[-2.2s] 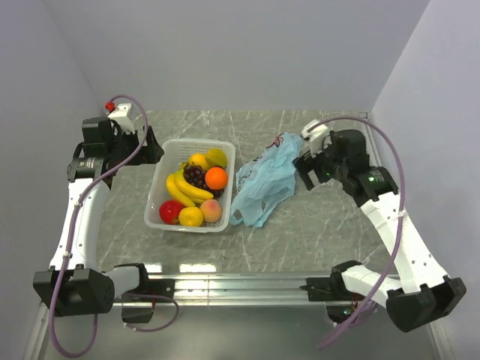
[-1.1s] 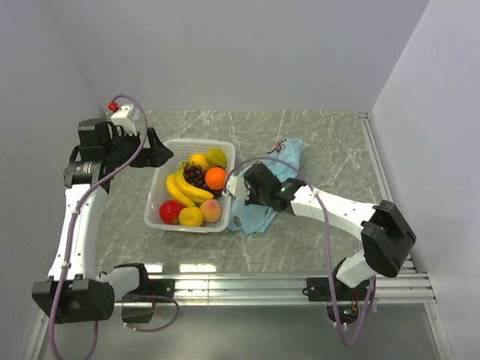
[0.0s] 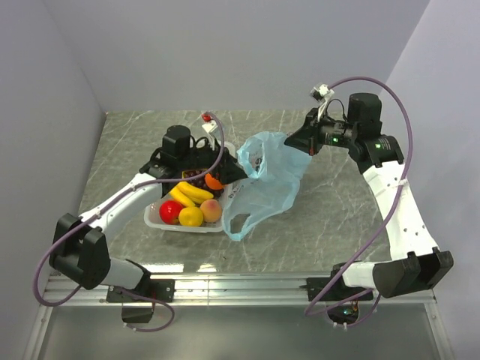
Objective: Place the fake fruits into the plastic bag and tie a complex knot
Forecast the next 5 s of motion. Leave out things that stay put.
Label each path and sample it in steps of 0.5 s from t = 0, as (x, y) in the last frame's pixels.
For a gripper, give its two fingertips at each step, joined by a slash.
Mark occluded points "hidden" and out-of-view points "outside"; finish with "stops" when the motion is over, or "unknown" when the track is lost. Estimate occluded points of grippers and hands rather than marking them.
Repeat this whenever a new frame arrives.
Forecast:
light blue plastic bag: (267, 178) (261, 172) (263, 165) (264, 168) (269, 172) (279, 174) (279, 186) (283, 188) (285, 187) (282, 192) (281, 192)
robot's left gripper: (237, 161)/(248, 174) (258, 167)/(258, 167) (263, 164)/(263, 164) (269, 165)/(269, 165) (265, 179)/(265, 179) (245, 177)/(255, 177) (245, 189)/(251, 205) (254, 252)/(254, 252) (235, 175)/(246, 200) (209, 168)/(222, 188) (211, 170)/(222, 188)
robot's right gripper: (284, 141)/(284, 141) (281, 145)/(294, 142) (305, 164)/(325, 154) (275, 175)/(294, 157) (278, 159)/(286, 154) (292, 154)/(292, 154) (289, 159)/(289, 159) (289, 156)/(289, 156) (286, 156)/(286, 156) (283, 161)/(283, 161) (282, 161)/(282, 161)

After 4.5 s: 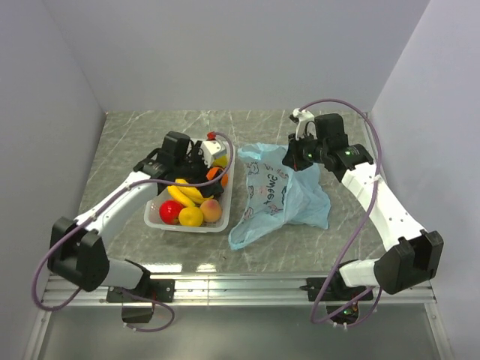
light blue plastic bag: (282, 192) (281, 192) (281, 191) (274, 195) (270, 198) stops
orange: (216, 178) (217, 174) (219, 170) (257, 190) (264, 205) (263, 214) (264, 214) (265, 215) (266, 215) (267, 217) (269, 218)
yellow-green starfruit: (216, 158) (216, 158) (216, 158) hidden hidden (216, 158) (217, 159) (218, 159) (225, 165) (237, 175) (250, 186)
robot's left gripper: (210, 169)/(222, 189) (210, 170)/(222, 188) (212, 166)/(222, 179) (256, 184)/(261, 200) (232, 160)/(244, 184) (198, 148)/(218, 154) (205, 153)/(221, 157) (213, 154)/(218, 155) (208, 146)/(213, 149) (254, 182)/(264, 188) (200, 156)/(219, 166)
robot's right gripper: (283, 162)/(283, 162) (282, 161)/(282, 161) (281, 159)/(281, 159) (272, 163)/(272, 163) (269, 167)/(269, 167) (271, 170)/(271, 170) (271, 171)/(271, 171) (271, 172)/(271, 172) (272, 173)/(272, 173) (276, 169)/(276, 169) (276, 169)/(276, 169)

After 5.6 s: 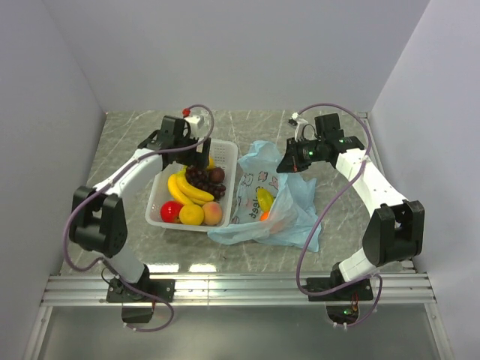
yellow lemon: (203, 163) (202, 163) (202, 150) (228, 161) (260, 185) (254, 207) (249, 211) stops
yellow pear: (191, 214) (191, 214) (191, 214) (191, 214) (191, 214) (191, 214) (191, 214) (191, 214) (215, 197) (260, 186) (258, 192)
robot's left gripper: (186, 157)/(208, 163) (191, 160)/(212, 164) (193, 156)/(211, 159) (202, 150)/(219, 155) (262, 174)/(278, 182) (239, 159)/(255, 173) (185, 199)/(201, 213) (183, 204)/(201, 216) (192, 190)/(204, 199) (263, 171)/(277, 185) (241, 165)/(258, 181)

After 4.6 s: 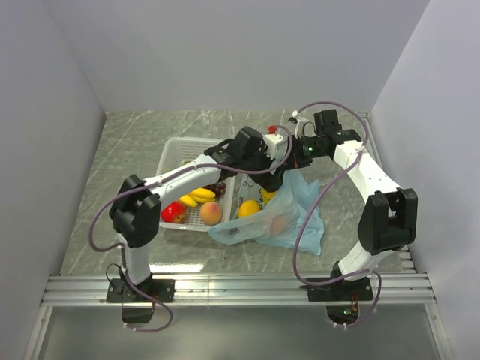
yellow pear: (269, 191) (255, 193) stops
dark purple plum: hidden hidden (217, 175) (218, 173) (217, 158) (237, 174) (264, 202) stops
peach: (211, 213) (211, 213) (211, 213) (211, 213) (211, 213) (211, 213) (211, 213) (212, 213) (212, 213) (223, 182) (263, 174)
robot's left gripper: (266, 172)/(282, 187) (225, 156)/(243, 171) (212, 167)/(229, 173) (212, 168)/(229, 174) (207, 160)/(220, 163) (247, 172)/(258, 179) (227, 168)/(244, 178) (191, 203)/(207, 218) (199, 209)/(213, 223) (209, 177)/(220, 189) (254, 174)/(263, 185)

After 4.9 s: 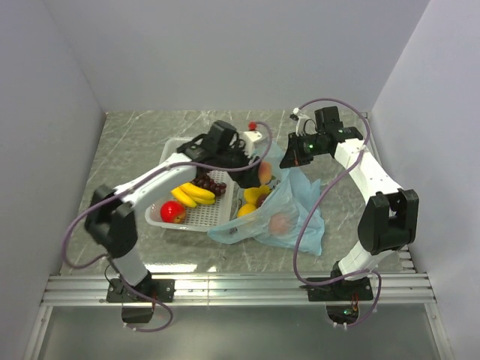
light blue plastic bag: (274, 202) (274, 201) (274, 201) (274, 202) (274, 205) (274, 207) (275, 210) (275, 208) (274, 202) (268, 185) (262, 176)
white plastic basket: (193, 184) (193, 184) (188, 182) (170, 171) (166, 169) (163, 167) stops
orange: (281, 223) (281, 223) (281, 223) (280, 224) (280, 224) (279, 224) (279, 224) (278, 224) (276, 220) (259, 194) (250, 181)
yellow-green starfruit: hidden hidden hidden hidden hidden hidden hidden hidden (273, 198) (270, 181) (270, 175)
yellow lemon: (247, 214) (247, 214) (246, 214) (246, 214) (246, 214) (246, 214) (246, 214) (246, 214) (245, 213) (249, 205) (246, 201)
yellow pear: (256, 193) (255, 194) (255, 194) (255, 194) (255, 194) (255, 194) (255, 194) (255, 194) (253, 193) (242, 187) (235, 183)
dark purple plum: (264, 202) (264, 204) (263, 205) (263, 206) (264, 207) (264, 208) (264, 209) (264, 209) (264, 205) (260, 178) (257, 166)
peach: (262, 173) (269, 180) (274, 185) (274, 185) (272, 186) (271, 187) (270, 187) (270, 187) (272, 185) (277, 181) (280, 184)
red apple: (173, 212) (173, 212) (168, 209) (152, 196) hidden hidden hidden (135, 187) stops
yellow banana bunch: (188, 189) (188, 189) (184, 187) (168, 178) (164, 175) (160, 172) (157, 169) stops
dark purple grape bunch: (204, 180) (204, 180) (200, 178) (184, 171) (180, 168) (176, 165) (173, 163) stops
robot's left gripper: (250, 173)/(259, 184) (247, 172)/(261, 188) (222, 178)/(238, 189) (197, 173)/(206, 178) (200, 167)/(213, 188) (192, 194)/(200, 214) (187, 196)/(195, 215) (206, 200)/(211, 224) (221, 198)/(221, 198) (202, 152)/(202, 152) (191, 166)/(191, 166)
robot's right gripper: (280, 166)/(280, 166) (281, 166)/(281, 166) (281, 167)/(281, 167) (282, 167)/(282, 167) (272, 156)/(287, 150) (233, 154)/(244, 132) (236, 154)/(239, 137) (238, 148)/(238, 148) (251, 136)/(251, 136) (334, 96)/(334, 96) (310, 152)/(310, 152)

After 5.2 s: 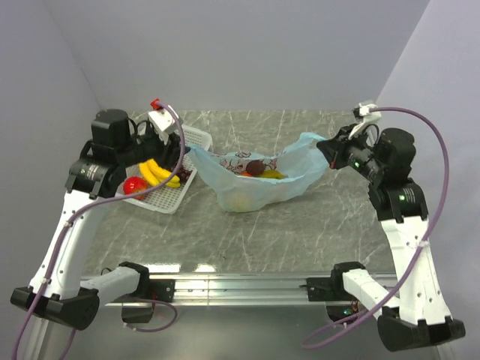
light blue plastic bag: (259, 175) (266, 181) (269, 180) (272, 178) (273, 178) (274, 177) (273, 177) (262, 178) (259, 179) (257, 182) (259, 187)
orange: (250, 181) (257, 191) (258, 192) (258, 192) (259, 193) (259, 193) (260, 194) (263, 195) (262, 197) (259, 204) (259, 208)
yellow lemon: (241, 201) (243, 207) (243, 208) (243, 208) (243, 209) (245, 209) (245, 209) (245, 210) (245, 211) (238, 212) (235, 215)
dark purple plum: (256, 168) (259, 178) (259, 178) (259, 179) (259, 181) (258, 181) (258, 181) hidden hidden hidden hidden
peach: (281, 189) (283, 199) (283, 200) (283, 199) (284, 198) (284, 197) (285, 197) (283, 197) (282, 200) (276, 207) (279, 212)
robot's left gripper: (183, 138)/(191, 148) (217, 94)/(232, 120) (268, 144)/(278, 164) (277, 157)/(278, 160) (280, 162)/(281, 164) (281, 165)/(286, 176) (287, 176)/(288, 178) (266, 179)/(266, 179) (268, 183)/(268, 183) (263, 179)/(263, 179) (263, 184)/(263, 184)
robot's right gripper: (318, 142)/(318, 142) (318, 141)/(318, 141) (334, 138)/(334, 138) (335, 129)/(335, 129) (331, 123)/(331, 123) (330, 119)/(330, 119) (325, 120)/(325, 120) (303, 147)/(322, 142) (290, 175)/(303, 168) (287, 182)/(287, 182) (282, 184)/(291, 181)

